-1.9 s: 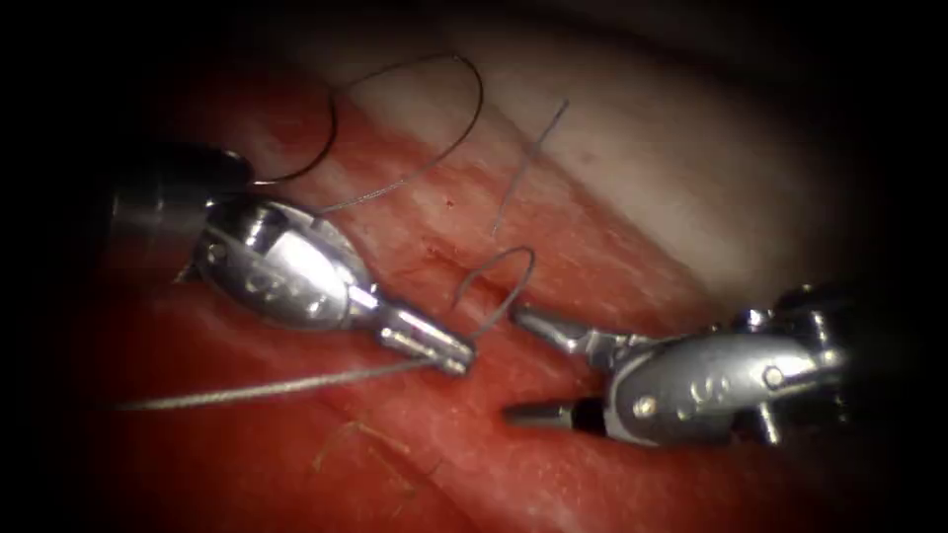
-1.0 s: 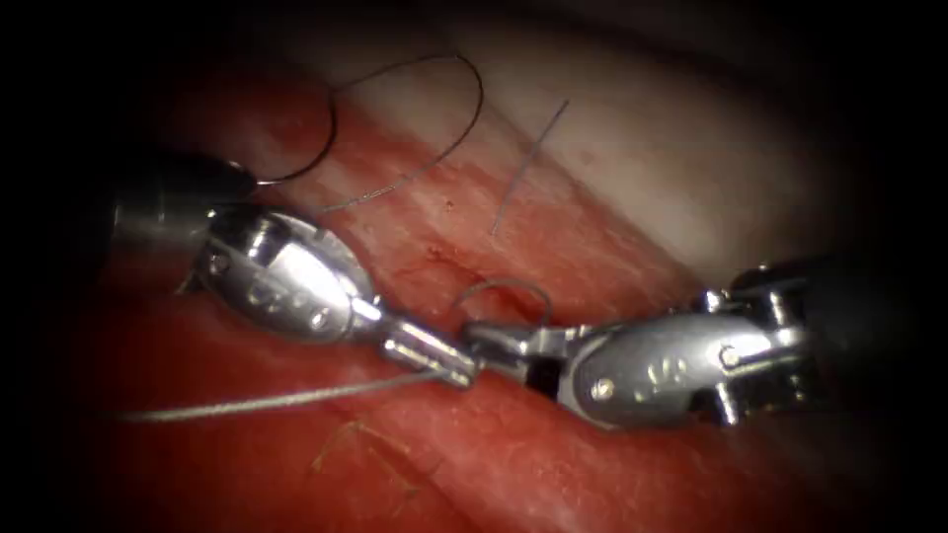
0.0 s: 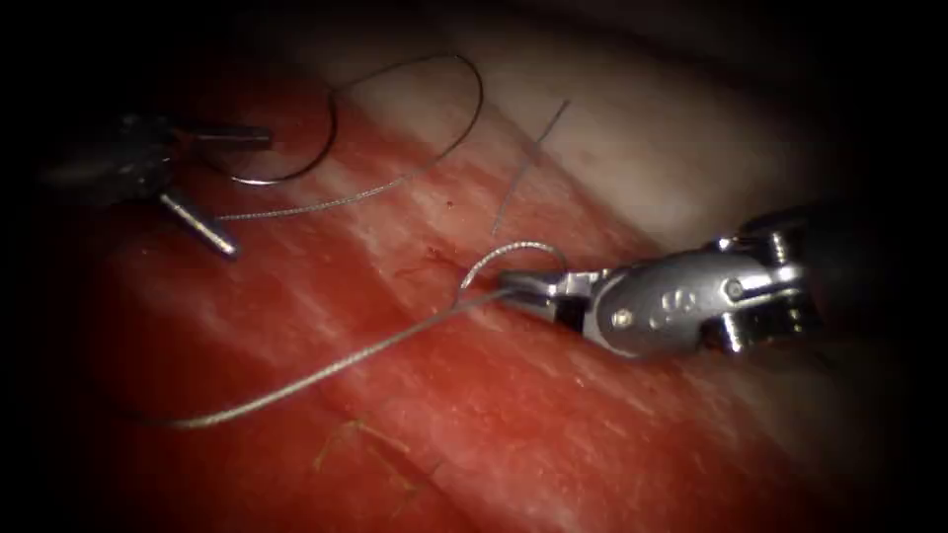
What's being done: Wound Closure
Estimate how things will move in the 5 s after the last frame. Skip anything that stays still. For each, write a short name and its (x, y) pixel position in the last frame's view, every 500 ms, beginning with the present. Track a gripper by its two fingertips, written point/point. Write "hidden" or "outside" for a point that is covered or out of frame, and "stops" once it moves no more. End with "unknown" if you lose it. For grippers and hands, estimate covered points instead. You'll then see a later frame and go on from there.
gray suture thread: (353, 258) (348, 254) (347, 256) (347, 255) (347, 256) (347, 259) (347, 260) (348, 255) (353, 227) (370, 200) (383, 193)
left gripper: (271, 139)/(234, 252) (264, 263)/(183, 429) (280, 382)/(256, 428) (284, 338)/(243, 438) (268, 301)/(228, 404) (265, 369)/(239, 452) (266, 415)/(250, 461) (267, 427)/(260, 443) (270, 306)/(265, 320) (237, 234)/(233, 246) (284, 201)/(281, 213)
right gripper: (499, 277)/(499, 295) (496, 266)/(494, 282) (497, 266)/(496, 282) (501, 268)/(499, 284) (502, 272)/(501, 289) (496, 274)/(495, 290) (495, 275)/(493, 291) (493, 282)/(492, 308) (490, 315)/(490, 388) (585, 247)/(578, 355) (545, 210)/(542, 227)

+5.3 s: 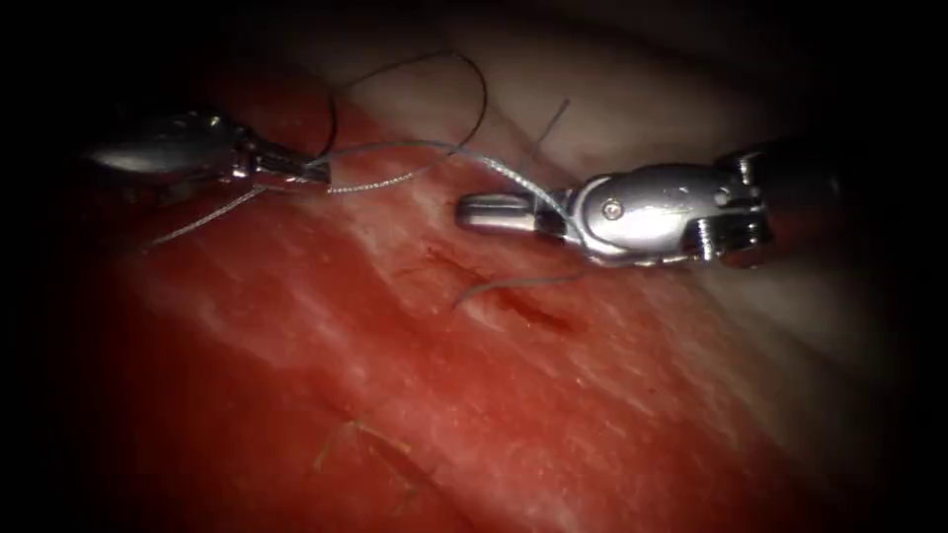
gray suture thread: (393, 187) (400, 190) (400, 194) (400, 197) (398, 189) (397, 167) (399, 169) (400, 175) (402, 184) (408, 192) (412, 194)
left gripper: (330, 169)/(327, 182) (390, 164)/(387, 178) (403, 210)/(400, 223) (417, 255)/(413, 269) (415, 232)/(410, 246) (432, 126)/(428, 139) (452, 116)/(447, 131) (467, 156)/(463, 170) (473, 211)/(470, 225) (479, 239)/(475, 253) (496, 241)/(492, 255)
right gripper: (459, 201)/(458, 218) (440, 209)/(438, 225) (445, 168)/(435, 211) (450, 128)/(432, 198) (441, 121)/(418, 207) (415, 164)/(393, 249) (401, 187)/(385, 277) (426, 173)/(404, 263) (473, 149)/(443, 226) (504, 151)/(473, 208) (521, 160)/(495, 201)

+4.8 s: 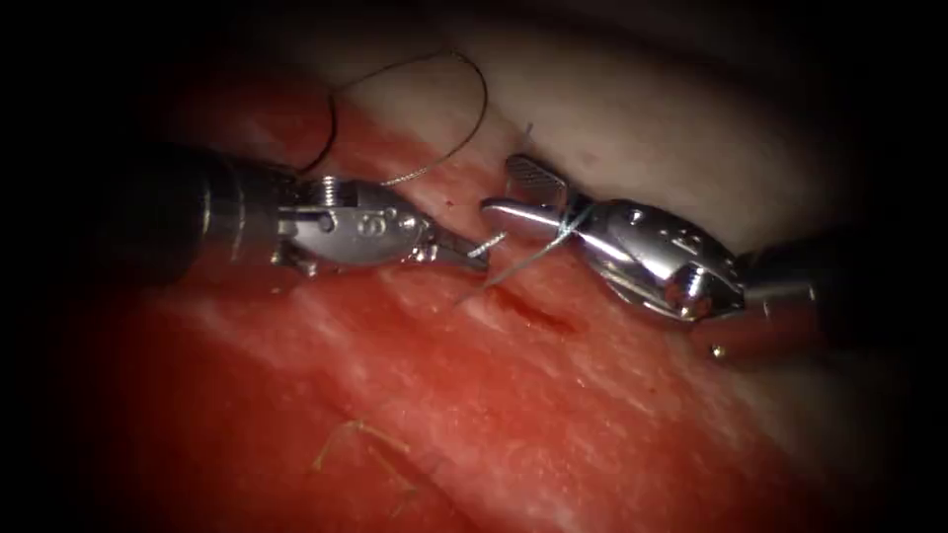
gray suture thread: (412, 197) (411, 191) (409, 189) (408, 186) (401, 182) (387, 170) (370, 154) (368, 144) (372, 141) (378, 141) (385, 148)
left gripper: (489, 256)/(484, 269) (494, 238)/(489, 252) (493, 233)/(488, 248) (491, 229)/(486, 244) (480, 214)/(475, 228) (467, 155)/(462, 168) (455, 74)/(449, 84) (466, 33)/(460, 44) outside outside outside
right gripper: (511, 160)/(481, 204) (520, 151)/(493, 191) (515, 142)/(486, 181) (510, 135)/(480, 172) (498, 143)/(482, 166) (480, 189)/(472, 202) (459, 252)/(452, 264) (453, 296)/(444, 309) (448, 322)/(439, 335) (440, 345)/(431, 358) (416, 373)/(407, 388)

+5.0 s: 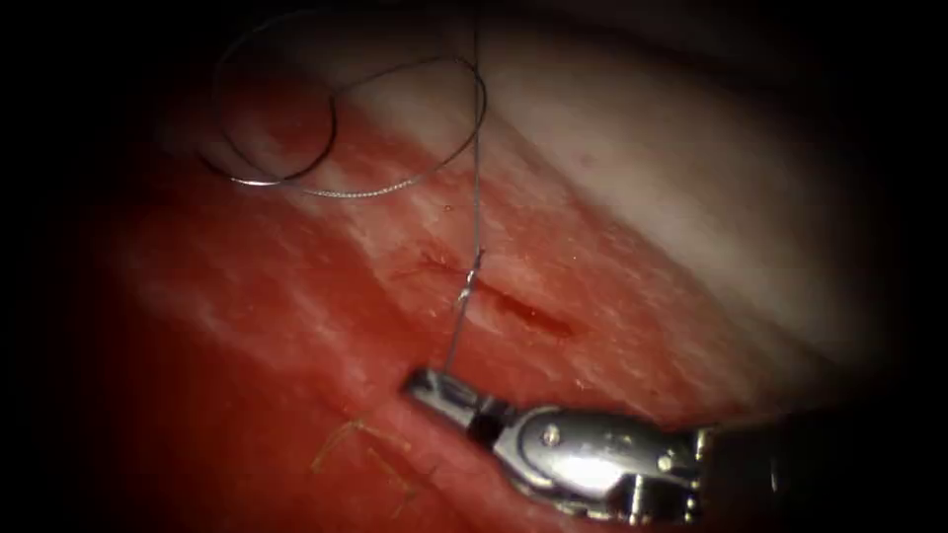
gray suture thread: (385, 148) (384, 151) (382, 153) (376, 154) (371, 154) (370, 156) (370, 159) (370, 162) (376, 180) (385, 205) (388, 219)
left gripper: outside outside (456, 7)/(449, 18) (441, 22)/(436, 36) (392, 15)/(386, 28) (378, 26)/(372, 38) (377, 42)/(371, 54) (376, 58)/(370, 71) (391, 125)/(386, 138) (424, 224)/(419, 238) (457, 286)/(450, 300)
right gripper: (416, 373)/(407, 388) (412, 384)/(403, 399) (407, 395)/(398, 409) (416, 386)/(388, 451) (499, 286)/(471, 373) (516, 244)/(489, 326) (511, 220)/(483, 298) (506, 197)/(477, 271) (468, 195)/(446, 253) (441, 186)/(430, 214) (435, 161)/(430, 174)

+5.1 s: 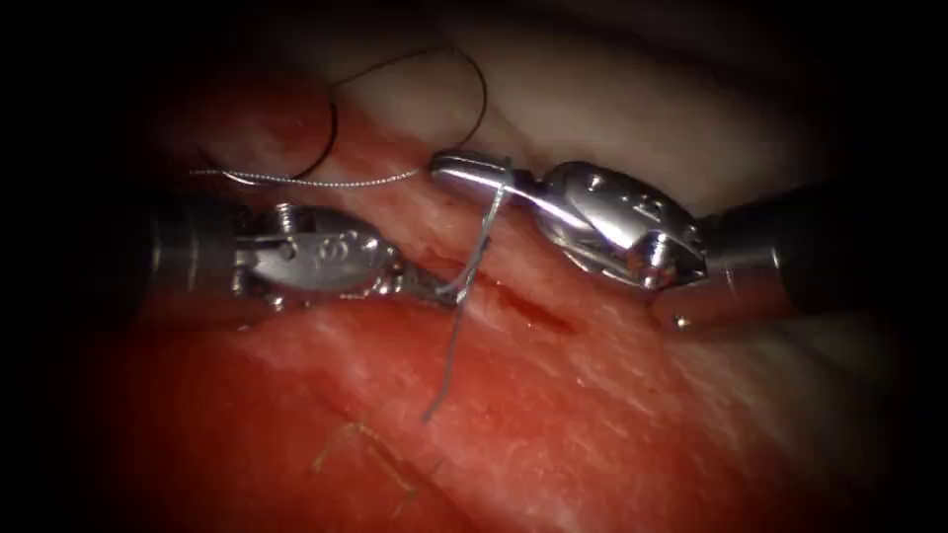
gray suture thread: (388, 221) (388, 216) (388, 217) (388, 218) (388, 220) (385, 218) (376, 213) (358, 218) (341, 224) (330, 229) (321, 235)
left gripper: (462, 293)/(455, 306) (456, 268)/(452, 281) (453, 267)/(448, 279) (450, 262)/(444, 274) (443, 256)/(437, 267) (434, 258)/(428, 270) (425, 271)/(419, 285) (393, 310)/(387, 324) (362, 349)/(356, 364) (318, 377)/(312, 392) (271, 403)/(265, 417)
right gripper: (436, 154)/(431, 167) (410, 216)/(413, 231) (414, 251)/(423, 268) (417, 294)/(443, 320) (415, 337)/(465, 380) (417, 350)/(459, 385) (435, 342)/(446, 352) (457, 329)/(467, 340) (479, 316)/(489, 328) (491, 301)/(501, 313) (500, 284)/(510, 296)

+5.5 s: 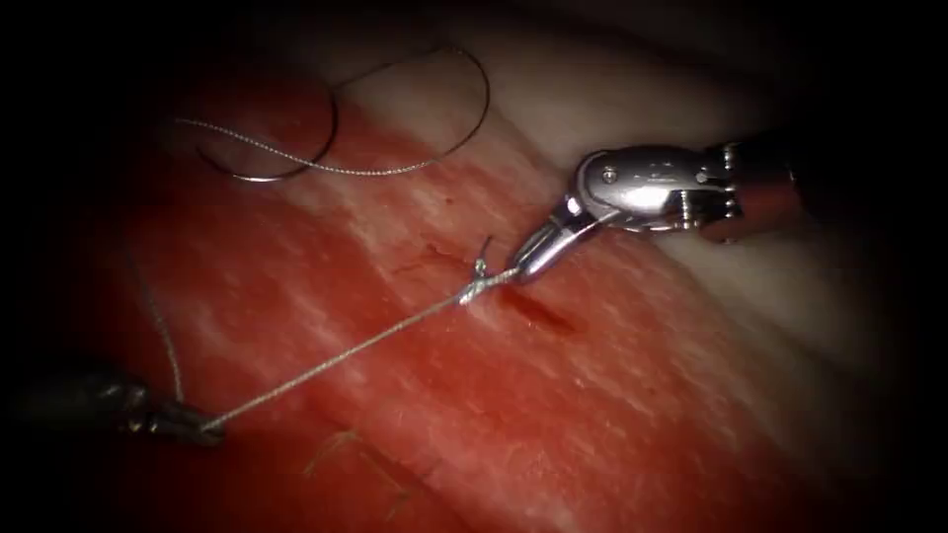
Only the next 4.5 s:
gray suture thread: (311, 240) (313, 240) (311, 241) (307, 248) (305, 253) (308, 250) (332, 227) (370, 192) (387, 171) (390, 162)
left gripper: (224, 428)/(218, 443) (215, 445)/(209, 459) (211, 460)/(205, 473) (188, 468)/(182, 481) (166, 473)/(160, 486) (169, 470)/(164, 484) (222, 383)/(216, 400) (321, 273)/(315, 294) (375, 220)/(369, 239) (395, 186)/(390, 206)
right gripper: (510, 268)/(520, 280) (529, 241)/(537, 255) (525, 215)/(528, 232) (536, 214)/(539, 230) (547, 211)/(550, 227) (559, 190)/(562, 206) (589, 148)/(603, 184) (624, 114)/(633, 145) (552, 102)/(549, 116) (425, 126)/(422, 139)

